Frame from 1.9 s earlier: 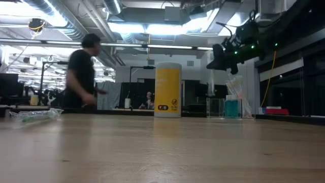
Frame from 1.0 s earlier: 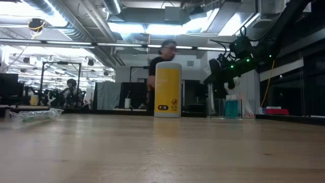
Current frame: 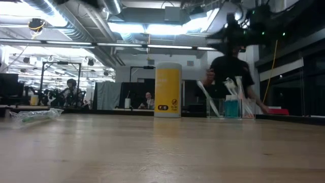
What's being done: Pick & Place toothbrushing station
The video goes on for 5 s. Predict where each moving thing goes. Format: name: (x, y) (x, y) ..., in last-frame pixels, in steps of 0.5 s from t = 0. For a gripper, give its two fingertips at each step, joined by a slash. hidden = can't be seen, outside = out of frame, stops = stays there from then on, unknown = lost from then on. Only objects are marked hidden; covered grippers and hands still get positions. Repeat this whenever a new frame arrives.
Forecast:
wrapped green toothbrush: (37, 116) (37, 116) (38, 116) (39, 116) (41, 116) (43, 116) (56, 112) (102, 78) (156, 4) hidden hidden
robot's left gripper: (106, 6)/(106, 6) (34, 60)/(34, 60) (40, 102)/(51, 100) (50, 112)/(64, 108) (50, 110)/(61, 106) (39, 114)/(51, 111) (53, 117)/(58, 116) (109, 85)/(109, 85) outside outside outside
robot's right gripper: (205, 40)/(206, 47) outside/(202, 6) outside outside outside outside outside outside outside outside outside

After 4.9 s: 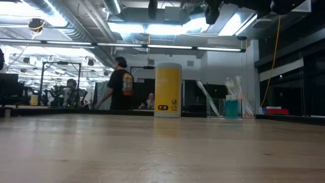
wrapped green toothbrush: hidden hidden hidden hidden hidden (191, 2) (197, 18) (206, 47) (213, 77) (215, 90) (216, 96)
robot's right gripper: outside outside outside outside outside outside outside (212, 48)/(212, 49) (212, 72)/(212, 72) (212, 79)/(212, 79) (213, 85)/(215, 86)

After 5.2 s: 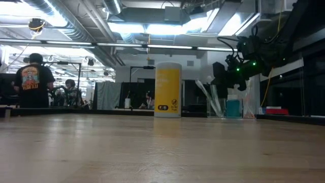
wrapped green toothbrush: hidden hidden hidden hidden hidden hidden hidden (30, 113) (99, 57) hidden hidden
robot's left gripper: outside outside outside outside outside outside outside outside (118, 42)/(118, 42) (140, 25)/(140, 23) outside
robot's right gripper: (211, 84)/(215, 86) (211, 82)/(216, 85) (208, 77)/(211, 82) (207, 69)/(208, 76) (207, 15)/(201, 28) outside/(206, 1) outside outside outside outside outside

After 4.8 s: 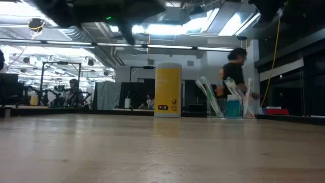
wrapped green toothbrush: hidden hidden hidden hidden hidden hidden hidden hidden (194, 3) (206, 21) (217, 44)
robot's left gripper: (162, 10)/(162, 9) outside outside outside outside outside outside outside outside outside outside
robot's right gripper: outside outside outside outside outside outside outside outside outside (202, 6)/(202, 6) (222, 38)/(222, 38)

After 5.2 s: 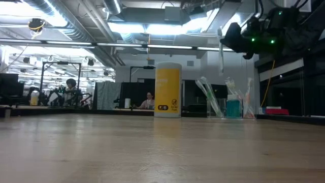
wrapped green toothbrush: (221, 52) (217, 66) (213, 74) (212, 76) (211, 75) (211, 76) (210, 83) (207, 88) (204, 93) stops
robot's left gripper: outside outside (129, 17)/(129, 17) (125, 44)/(124, 44) (102, 24)/(102, 24) (83, 28)/(83, 28) (83, 43)/(83, 43) (81, 52)/(81, 52) (82, 53)/(82, 53) (83, 55)/(83, 55) (83, 60)/(83, 60)
robot's right gripper: (221, 41)/(222, 41) (217, 53)/(218, 53) (212, 64)/(212, 64) (211, 67)/(211, 67) (209, 64)/(209, 65) (210, 65)/(210, 65) (210, 71)/(210, 71) (206, 74)/(207, 76) (209, 54)/(208, 57) (194, 69)/(194, 70) (187, 71)/(187, 70)

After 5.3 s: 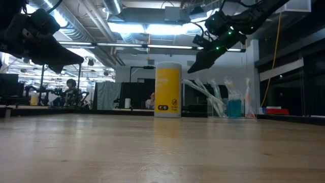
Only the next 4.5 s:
wrapped green toothbrush: (204, 93) (204, 93) (205, 93) (206, 93) (210, 94) (213, 95) stops
robot's left gripper: (83, 61)/(83, 61) (83, 61)/(82, 61) (82, 61)/(82, 61) (82, 61)/(82, 61) (82, 60)/(82, 60) (82, 59)/(82, 59) (83, 60)/(83, 60) (85, 67)/(85, 67) (83, 65)/(83, 64) (83, 65)/(83, 64)
robot's right gripper: (188, 72)/(189, 71) (184, 76)/(188, 73) (181, 87)/(185, 83) (183, 86)/(186, 83) (192, 74)/(192, 74) (199, 75)/(201, 74) (206, 63)/(208, 62) (216, 80)/(218, 81) (223, 101)/(226, 100) (219, 102)/(222, 101)

